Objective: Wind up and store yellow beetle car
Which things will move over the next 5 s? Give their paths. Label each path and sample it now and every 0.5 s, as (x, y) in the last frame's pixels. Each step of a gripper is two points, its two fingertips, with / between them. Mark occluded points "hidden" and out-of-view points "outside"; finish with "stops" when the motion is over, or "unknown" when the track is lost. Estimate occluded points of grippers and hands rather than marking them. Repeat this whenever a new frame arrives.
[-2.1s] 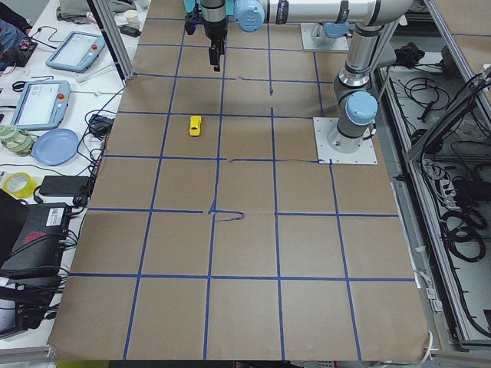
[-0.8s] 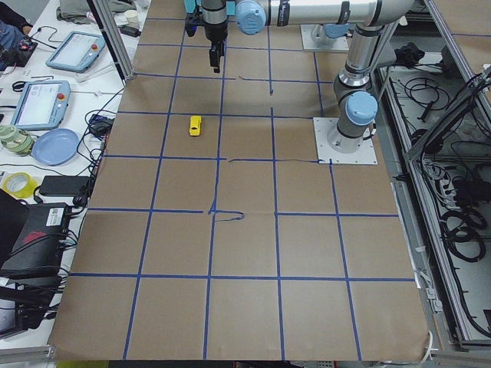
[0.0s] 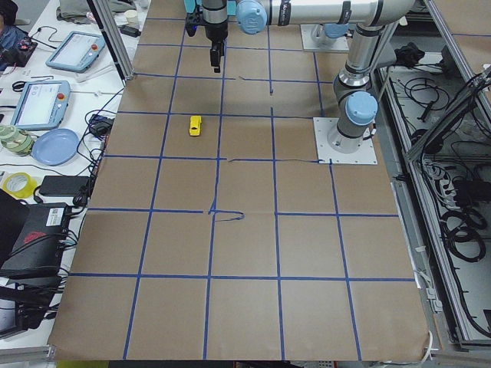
yellow beetle toy car: (195, 125) (195, 125) (195, 125) (195, 125) (195, 125) (195, 125) (195, 125) (195, 125) (195, 125) (195, 124) (194, 115)
robot's left gripper: (218, 73)/(221, 57) (216, 73)/(219, 58) (215, 75)/(218, 60) (215, 78)/(208, 63) (213, 91)/(197, 80) (213, 104)/(193, 99) (205, 114)/(185, 111) (204, 121)/(185, 119) (206, 125)/(187, 124) (204, 128)/(189, 127) (198, 120)/(189, 119)

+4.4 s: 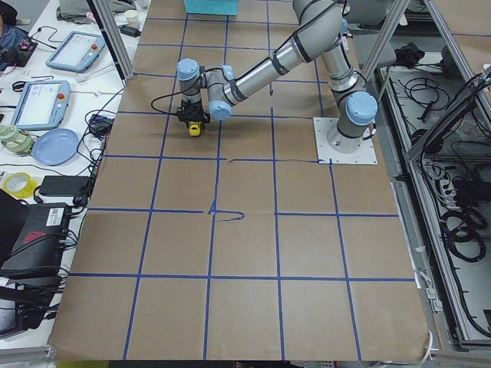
yellow beetle toy car: (195, 125) (195, 116) (194, 107) (196, 104) (198, 103) (199, 104) (198, 109) (196, 114) (195, 121) (194, 129) (193, 139)
robot's left gripper: (204, 128)/(188, 127) (199, 122)/(189, 121) (198, 108)/(188, 107) (205, 104)/(196, 103) (207, 105)/(198, 105) (205, 104)/(196, 104) (204, 106)/(195, 106) (201, 114)/(192, 114) (200, 124)/(191, 123) (200, 131)/(190, 131) (199, 141)/(189, 141)

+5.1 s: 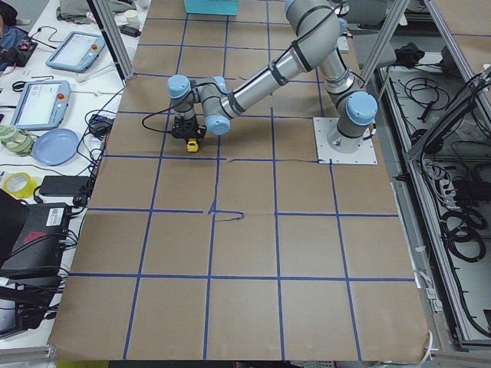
yellow beetle toy car: (193, 142) (195, 126) (199, 96) (203, 36) hidden hidden hidden hidden (201, 23) hidden hidden
robot's left gripper: (198, 143)/(189, 143) (198, 146)/(187, 145) (197, 138)/(180, 136) (188, 127)/(173, 117) (188, 117)/(178, 101) (199, 99)/(194, 83) (205, 81)/(202, 66) (210, 71)/(212, 55) (219, 65)/(221, 49) (223, 66)/(225, 49) (224, 70)/(226, 53)
robot's right gripper: outside outside outside outside outside outside outside (211, 6)/outside (208, 16)/(194, 11) (209, 20)/(195, 15) (209, 22)/(196, 18)

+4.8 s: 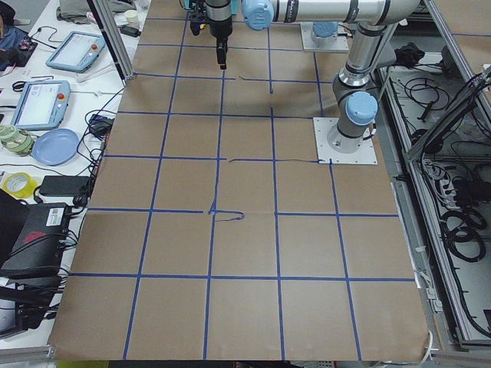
robot's right gripper: (210, 21)/(196, 17) (208, 23)/(198, 20) (206, 17)/(200, 15) (209, 1)/outside outside outside outside outside outside outside outside

